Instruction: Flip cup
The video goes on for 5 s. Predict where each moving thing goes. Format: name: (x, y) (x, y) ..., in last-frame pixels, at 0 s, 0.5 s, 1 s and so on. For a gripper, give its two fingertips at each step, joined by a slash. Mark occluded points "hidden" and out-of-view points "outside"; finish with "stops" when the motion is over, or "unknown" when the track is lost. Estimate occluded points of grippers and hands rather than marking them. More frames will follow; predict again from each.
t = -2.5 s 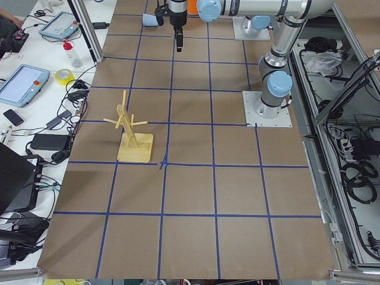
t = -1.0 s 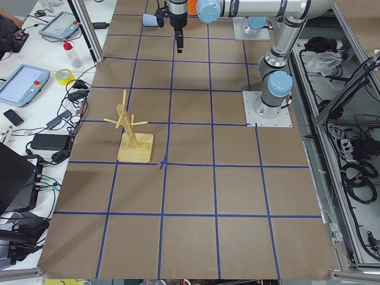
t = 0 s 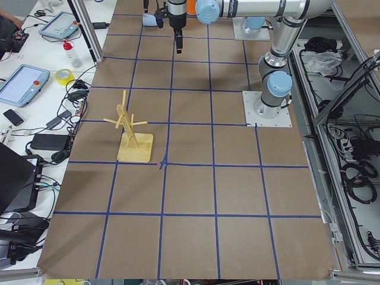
light blue cup: (151, 20) (151, 20) (151, 20) (151, 20) (151, 20) (150, 21) (150, 21) (154, 30) (161, 44) (166, 52) (168, 57)
robot's right gripper: (147, 15)/(149, 8) (148, 20)/(149, 13) (148, 25)/(149, 18) (148, 29)/(149, 22) (149, 29)/(149, 25) (149, 26)/(149, 24) (150, 28)/(149, 26) (155, 42)/(154, 40) (163, 53)/(161, 51) (170, 61)/(166, 60) (171, 65)/(167, 65)

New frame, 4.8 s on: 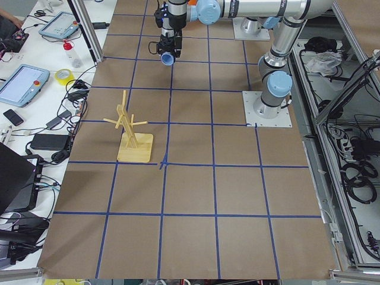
robot's left gripper: (179, 54)/(177, 42) (179, 54)/(178, 43) (179, 55)/(178, 43) (179, 55)/(178, 43) (179, 55)/(178, 43) (179, 55)/(178, 43) (179, 55)/(178, 43) (179, 56)/(177, 44) (174, 62)/(173, 49) (169, 70)/(167, 56) (165, 70)/(164, 57)
robot's right gripper: (172, 64)/(168, 63) (169, 68)/(165, 68) (170, 69)/(166, 69) (171, 69)/(167, 69) (172, 70)/(166, 69) (174, 69)/(164, 68) (173, 67)/(161, 65) (169, 54)/(157, 51) (169, 34)/(157, 29) (171, 13)/(160, 7) outside

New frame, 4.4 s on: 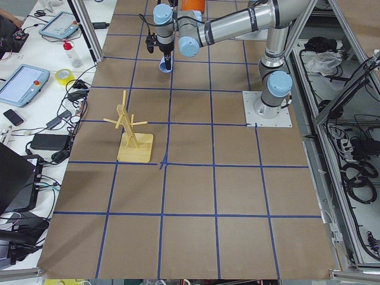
light blue cup: (166, 63) (166, 63) (166, 63) (166, 63) (166, 63) (161, 64) (154, 67) (146, 71) (142, 83) (142, 94) (143, 95)
robot's left gripper: (169, 70)/(168, 57) (166, 70)/(165, 57) (164, 69)/(163, 55) (166, 68)/(165, 55) (166, 66)/(165, 55) (161, 61)/(160, 57) (154, 63)/(154, 62) (144, 66)/(144, 65) (139, 83)/(139, 82) (141, 89)/(141, 89) (142, 91)/(142, 89)
robot's right gripper: (171, 16)/(159, 11) outside outside outside outside outside stops

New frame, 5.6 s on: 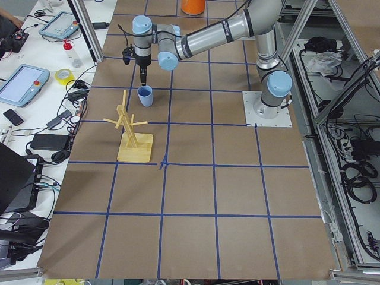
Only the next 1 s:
robot's left gripper: (144, 85)/(145, 74) (158, 63)/(158, 51) (170, 52)/(170, 40)

